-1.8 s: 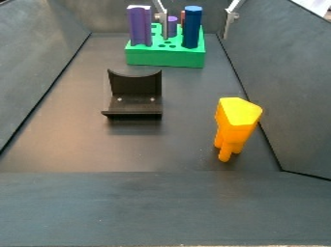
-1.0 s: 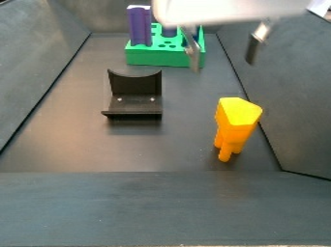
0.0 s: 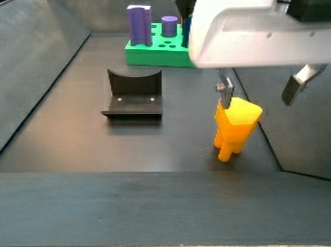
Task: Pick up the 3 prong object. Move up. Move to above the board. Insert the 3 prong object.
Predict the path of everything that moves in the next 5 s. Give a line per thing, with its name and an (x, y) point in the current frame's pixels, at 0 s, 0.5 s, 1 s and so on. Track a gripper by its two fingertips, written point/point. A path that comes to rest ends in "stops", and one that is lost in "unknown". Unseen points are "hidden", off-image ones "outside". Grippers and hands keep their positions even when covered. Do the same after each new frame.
orange three-prong object: (236, 127) (236, 127) (236, 127) (236, 127) (236, 127) (236, 127) (236, 127) (238, 128) (238, 125) (241, 110) (237, 90)
gripper: (228, 105)/(281, 102) (222, 111)/(274, 108) (222, 123)/(271, 121) (222, 129)/(269, 126) (219, 131)/(266, 128) (217, 131)/(264, 127) (218, 130)/(264, 126) (228, 130)/(250, 128) (228, 127)/(249, 125) (229, 116)/(250, 114) (228, 97)/(252, 95)

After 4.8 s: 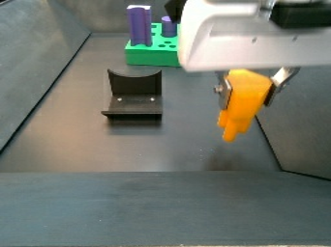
orange three-prong object: (243, 102) (228, 72) (217, 44) (211, 17) (208, 1) hidden hidden hidden hidden hidden hidden
gripper: (232, 105)/(255, 103) (217, 77)/(240, 76) (204, 40)/(229, 40) outside outside outside outside outside outside outside outside

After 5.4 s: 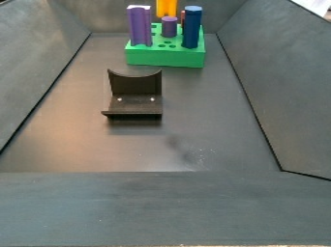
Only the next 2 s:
orange three-prong object: (166, 1) (166, 11) (168, 18) (168, 22) (167, 25)
gripper: outside (161, 7)/(173, 9) (165, 15)/(176, 17) (164, 20)/(174, 22) (164, 22)/(174, 25)

